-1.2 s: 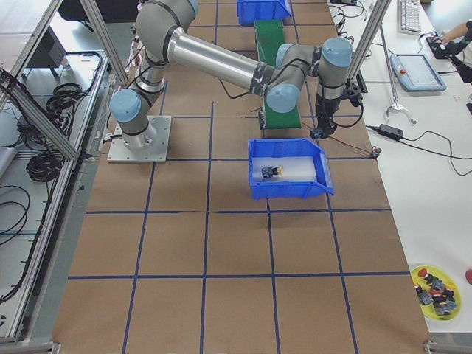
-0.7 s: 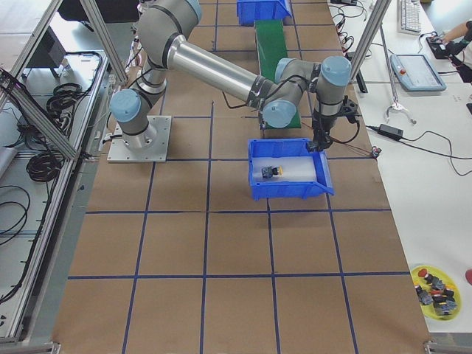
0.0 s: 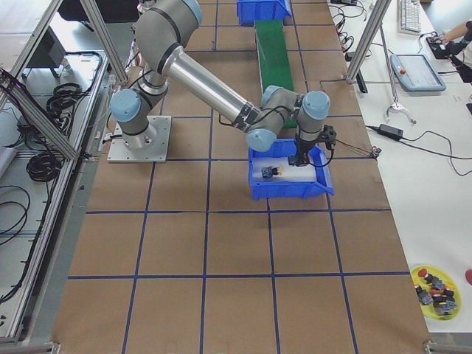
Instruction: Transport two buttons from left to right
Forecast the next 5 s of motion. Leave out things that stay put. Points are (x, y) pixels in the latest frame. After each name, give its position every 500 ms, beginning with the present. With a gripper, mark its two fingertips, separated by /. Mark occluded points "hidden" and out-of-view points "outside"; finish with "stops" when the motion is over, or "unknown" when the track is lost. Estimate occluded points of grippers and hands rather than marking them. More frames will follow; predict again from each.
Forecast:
red-capped push button: (298, 160) (296, 165) (294, 170) stops
robot's right gripper: (297, 159)/(298, 168) (295, 163)/(295, 172) (295, 165)/(296, 174) (296, 163)/(297, 177) (298, 151)/(300, 170) (296, 106)/(300, 125) (276, 61)/(281, 77) (262, 41)/(262, 55) (252, 47)/(251, 61) (252, 46)/(251, 60) (255, 44)/(254, 58)

